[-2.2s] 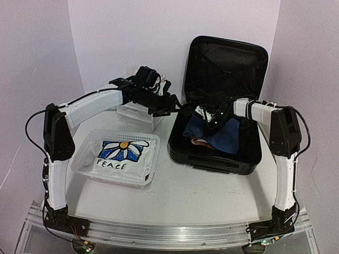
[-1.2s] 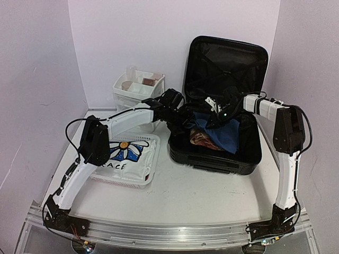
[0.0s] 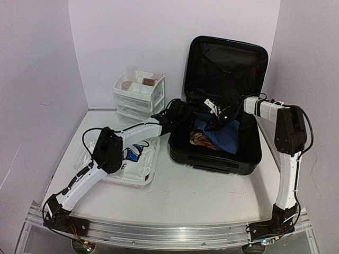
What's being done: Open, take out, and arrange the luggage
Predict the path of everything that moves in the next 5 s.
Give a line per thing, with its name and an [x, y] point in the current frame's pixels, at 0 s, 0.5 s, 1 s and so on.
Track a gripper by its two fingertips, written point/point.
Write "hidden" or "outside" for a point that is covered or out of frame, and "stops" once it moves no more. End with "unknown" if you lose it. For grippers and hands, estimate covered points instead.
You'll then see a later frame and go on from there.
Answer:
blue folded cloth: [218, 132] [217, 131] [216, 124] [177, 129] [145, 145] [130, 155] [125, 156] [119, 156] [117, 156] stops
robot's left gripper: [194, 126]/[198, 118] [197, 121]/[198, 120] [207, 104]/[207, 104] [174, 102]/[175, 102] [122, 126]/[122, 126] [107, 139]/[108, 139] [100, 143]/[101, 142] [90, 148]/[93, 147] [71, 141]/[84, 136] [98, 131]/[110, 125] [101, 139]/[114, 135]
robot's right gripper: [205, 130]/[206, 130] [205, 129]/[216, 123] [219, 116]/[233, 110] [221, 115]/[236, 108] [207, 117]/[221, 109] [202, 121]/[216, 111] [200, 124]/[214, 114] [194, 128]/[206, 117] [200, 123]/[217, 116] [200, 141]/[212, 129] [188, 136]/[203, 125]

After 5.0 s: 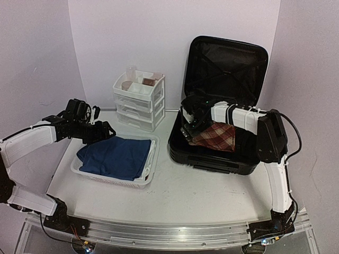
red plaid cloth: [211, 134] [212, 134] [214, 134] [215, 134] [217, 133] [216, 133] [215, 135] [216, 138] [217, 139] stops
robot's left gripper: [102, 138]/[115, 134] [115, 142]/[128, 138] [110, 130]/[125, 126] [108, 125]/[123, 121] [109, 122]/[124, 117] [128, 111]/[141, 104] [175, 119]/[186, 105] [190, 138]/[201, 122] [189, 142]/[198, 125] [197, 135]/[202, 124] [199, 131]/[200, 129]
robot's right gripper: [187, 137]/[203, 126] [189, 145]/[203, 134] [194, 138]/[207, 130] [198, 133]/[201, 132] [202, 130]/[202, 130] [202, 128]/[202, 128] [202, 131]/[202, 131] [203, 132]/[204, 132] [204, 134]/[204, 133] [204, 133]/[205, 133] [207, 130]/[220, 125]

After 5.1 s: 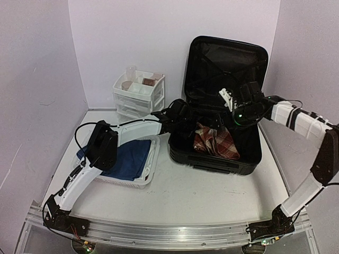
red plaid cloth: [216, 141] [203, 124] [188, 105] [159, 130] [137, 146] [128, 151] [120, 153] stops
robot's left gripper: [199, 131]/[200, 129] [204, 112]/[205, 111] [184, 74]/[185, 73] [152, 109]/[153, 108] [123, 129]/[124, 127] [106, 143]/[107, 142] [105, 141]/[106, 140] [86, 137]/[97, 133] [89, 152]/[95, 150] [75, 147]/[90, 144] [34, 64]/[50, 57]
robot's right gripper: [210, 126]/[224, 120] [231, 114]/[249, 112] [241, 111]/[260, 110] [239, 111]/[257, 112] [234, 113]/[252, 114] [225, 119]/[244, 118] [222, 122]/[241, 120] [215, 129]/[233, 126] [154, 143]/[172, 137] [210, 111]/[230, 112] [275, 74]/[296, 76]

